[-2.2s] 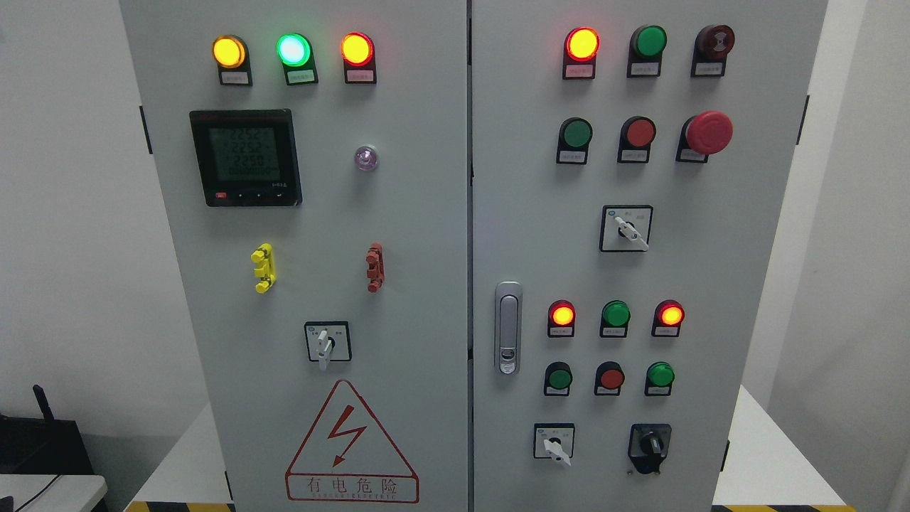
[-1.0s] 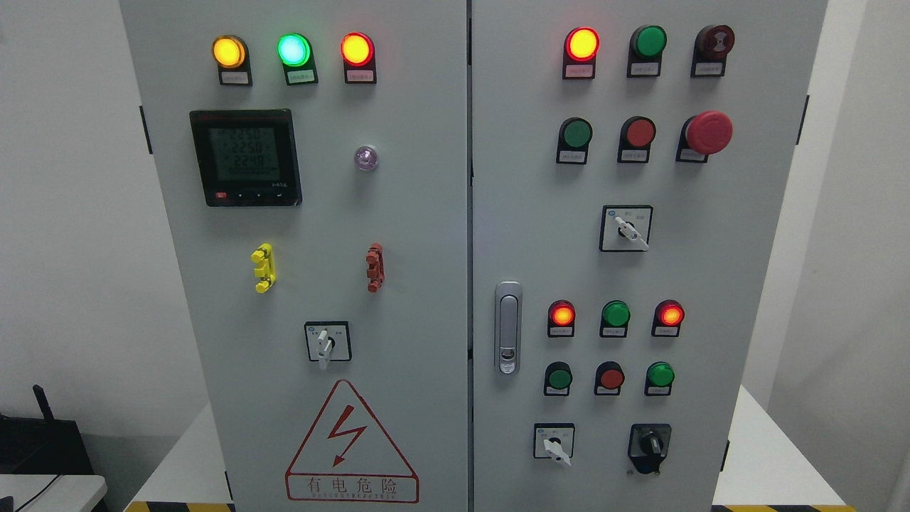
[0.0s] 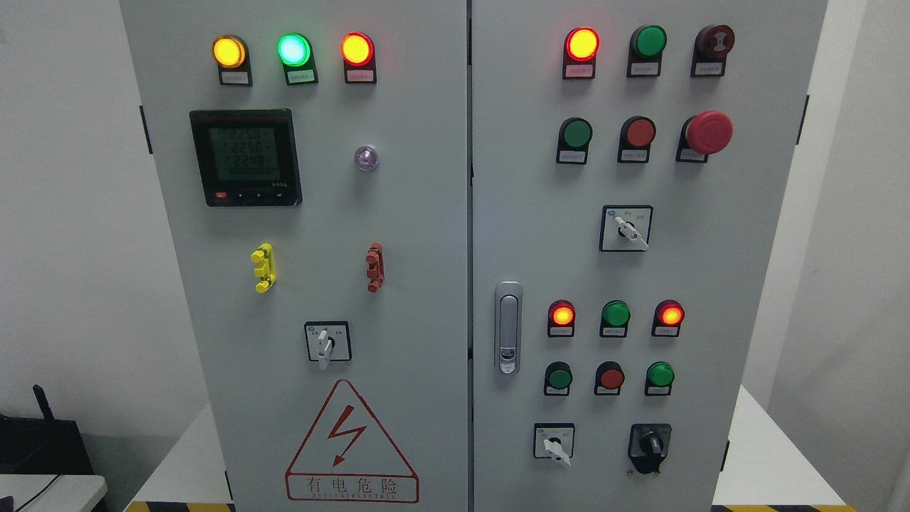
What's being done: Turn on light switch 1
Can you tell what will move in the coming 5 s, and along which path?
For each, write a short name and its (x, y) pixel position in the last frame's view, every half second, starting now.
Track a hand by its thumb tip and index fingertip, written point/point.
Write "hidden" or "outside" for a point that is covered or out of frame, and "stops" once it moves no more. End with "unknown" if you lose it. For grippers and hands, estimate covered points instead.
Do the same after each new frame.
dark gray robot hand: outside outside outside outside outside outside outside outside outside (266, 469)/(250, 478) (283, 452)/(267, 464)

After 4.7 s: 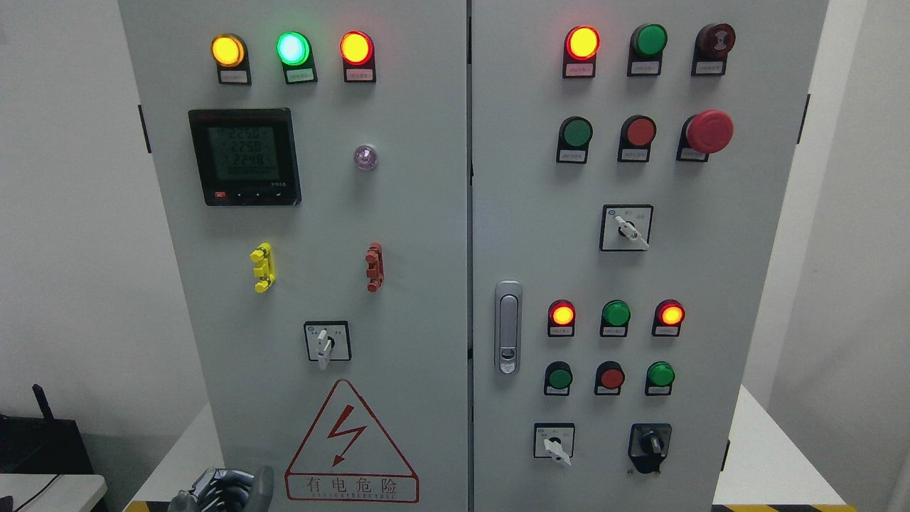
dark gray robot hand: (266, 469)/(250, 478) (294, 440)/(278, 454) (315, 411)/(297, 429) (322, 387)/(303, 409) (325, 370)/(306, 391) (326, 360)/(306, 380) (328, 354)/(306, 375) (331, 348)/(306, 370) (333, 345)/(309, 367) stops

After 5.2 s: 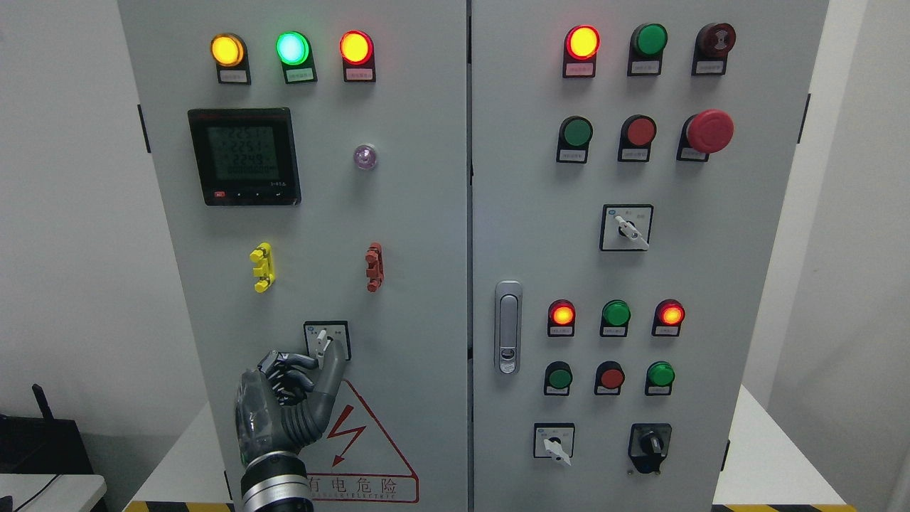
dark gray robot hand: (337, 341)/(314, 363) (337, 336)/(317, 360) (335, 336)/(317, 360) (333, 336)/(317, 360) (332, 336)/(317, 360) (331, 336)/(317, 360) (331, 335)/(317, 360) (328, 333)/(317, 359) (325, 331)/(317, 358) (320, 331)/(319, 358) (315, 330)/(319, 358)

